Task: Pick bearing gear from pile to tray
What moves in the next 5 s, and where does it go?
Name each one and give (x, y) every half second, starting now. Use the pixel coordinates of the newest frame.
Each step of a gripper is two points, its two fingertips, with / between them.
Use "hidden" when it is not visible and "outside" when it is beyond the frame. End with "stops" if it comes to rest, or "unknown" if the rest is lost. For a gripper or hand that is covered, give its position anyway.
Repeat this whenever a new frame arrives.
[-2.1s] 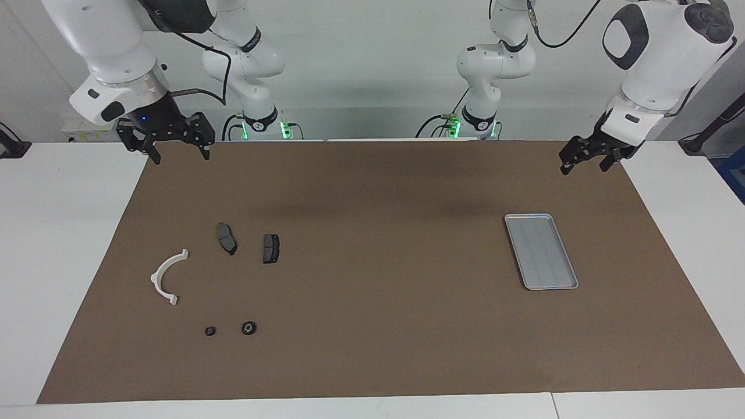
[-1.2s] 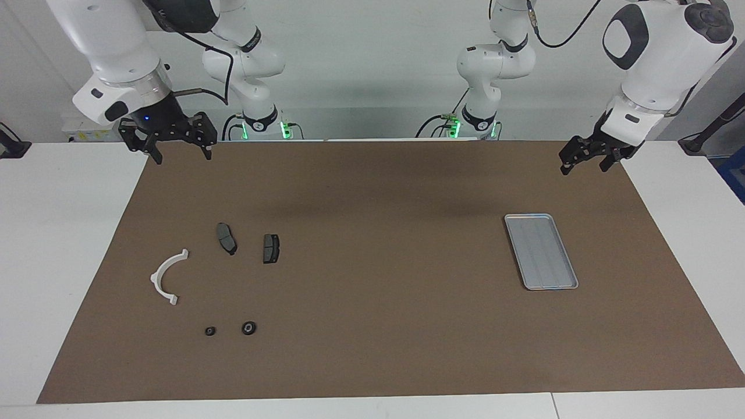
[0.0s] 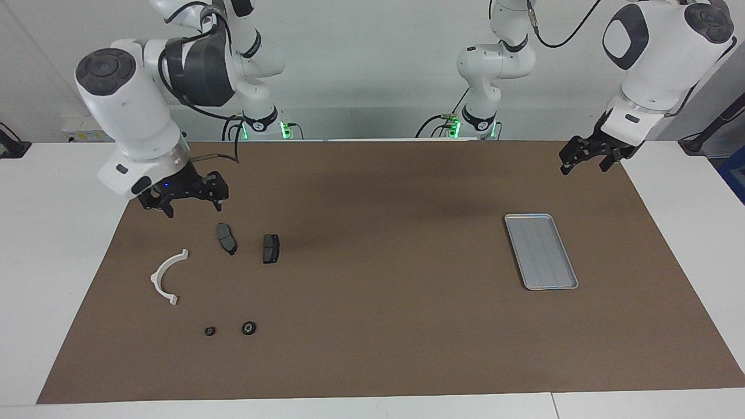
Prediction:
larger black bearing gear: (249, 328) (249, 328) (249, 328) (249, 328) (249, 328) (249, 328) (249, 328) (249, 328) (249, 328) (249, 328) (269, 312)
robot's right gripper: (174, 215)/(218, 210) (200, 270)/(240, 263) (212, 294)/(251, 289) (216, 307)/(253, 303) (217, 317)/(254, 314) (226, 326)/(262, 324) (234, 331)/(267, 329) (236, 333)/(262, 332) (242, 334)/(256, 333) (242, 334)/(255, 333) (251, 314)/(265, 313)

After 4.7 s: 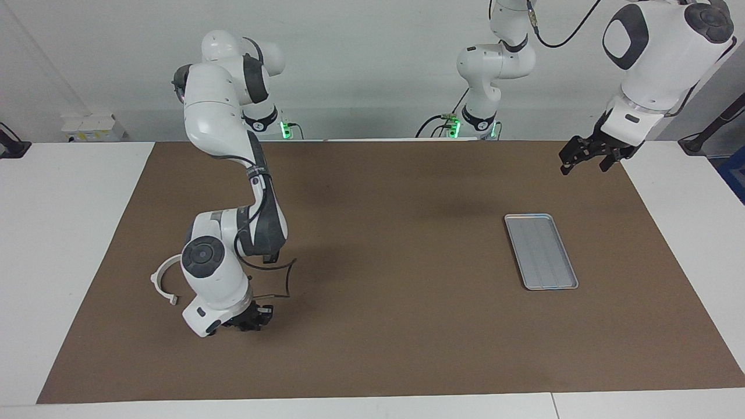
larger black bearing gear: (250, 326) (286, 299) (361, 277) (390, 272) (409, 269) stops
robot's left gripper: (567, 171)/(603, 167) (567, 171)/(603, 167) (567, 171)/(603, 167) (567, 171)/(603, 167) (567, 171)/(603, 167) (566, 172)/(601, 167) (553, 183)/(583, 172) (465, 234)/(489, 217) (419, 276)/(443, 257) (401, 278)/(425, 260) (405, 279)/(424, 264)
robot's right gripper: (244, 327)/(257, 327) (276, 300)/(289, 300) (348, 279)/(360, 282) (390, 272)/(401, 276) (401, 271)/(411, 277) (399, 269)/(414, 278) (351, 270)/(384, 282) (279, 293)/(313, 300) (232, 306)/(268, 307) (209, 319)/(246, 316) (193, 325)/(231, 320)

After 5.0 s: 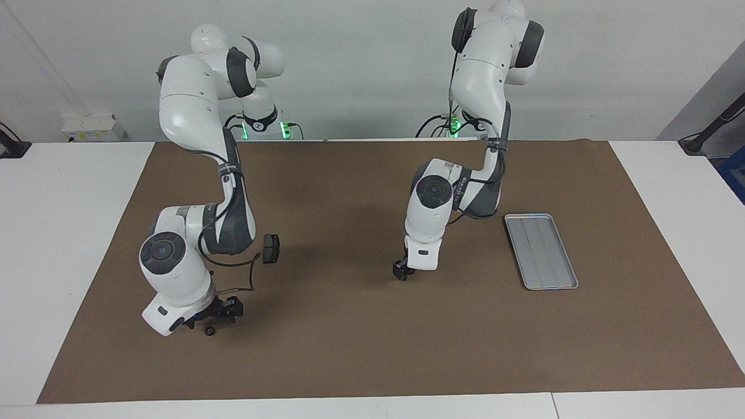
larger black bearing gear: (409, 269) (409, 269) (416, 270) (477, 245) (527, 233) (541, 232) (532, 232) stops
smaller black bearing gear: (209, 331) (209, 331) (209, 331) (209, 331) (209, 331) (209, 331) (212, 330) (240, 319) (280, 305) (365, 279) (391, 273)
robot's left gripper: (405, 279)/(423, 264) (404, 278)/(418, 266) (411, 274)/(419, 267) (474, 252)/(483, 245) (546, 229)/(556, 226) (537, 236)/(547, 233) (532, 234)/(542, 232) (530, 235)/(539, 232) (529, 236)/(542, 232) (526, 238)/(553, 230) (507, 242)/(532, 231)
robot's right gripper: (193, 325)/(231, 320) (191, 332)/(229, 327) (199, 333)/(233, 328) (193, 335)/(227, 331) (197, 336)/(225, 332) (194, 335)/(217, 333) (202, 335)/(214, 333) (206, 332)/(215, 331) (277, 307)/(286, 308) (359, 280)/(367, 283) (399, 269)/(406, 272)

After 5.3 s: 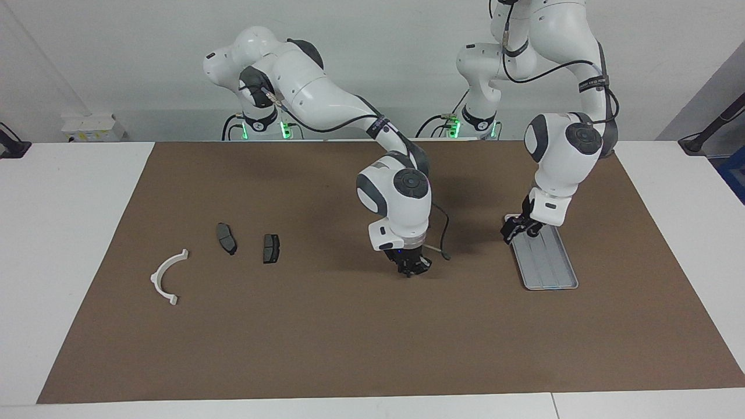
smaller black bearing gear: (406, 270) (406, 270) (406, 270) (406, 270) (406, 270) (406, 270) (406, 270) (406, 270) (406, 270) (422, 267) (495, 252)
robot's left gripper: (509, 242)/(535, 231) (510, 242)/(535, 231) (508, 246)/(532, 234) (458, 264)/(481, 248) (408, 278)/(432, 261) (395, 275)/(417, 261) (396, 275)/(417, 262) (398, 277)/(416, 265) (403, 277)/(414, 269) (416, 275)/(421, 270) (496, 257)/(502, 253)
robot's right gripper: (401, 271)/(408, 275) (400, 271)/(411, 277) (366, 267)/(396, 282) (271, 244)/(314, 246) (179, 183)/(227, 179) (163, 140)/(210, 139) (160, 151)/(205, 150) stops

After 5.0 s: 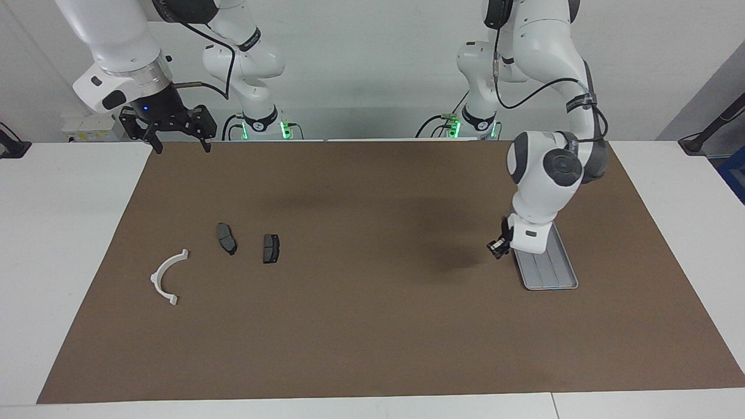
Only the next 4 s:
smaller black bearing gear: (497, 251) (511, 253) (526, 254) (540, 255) stops
robot's left gripper: (498, 257)/(504, 253) (546, 256)/(552, 254) (540, 259)/(546, 256) (539, 259)/(546, 257) (536, 255)/(560, 246) (564, 184)/(593, 175) (573, 174)/(605, 166) (581, 177)/(614, 169) (576, 177)/(610, 170)

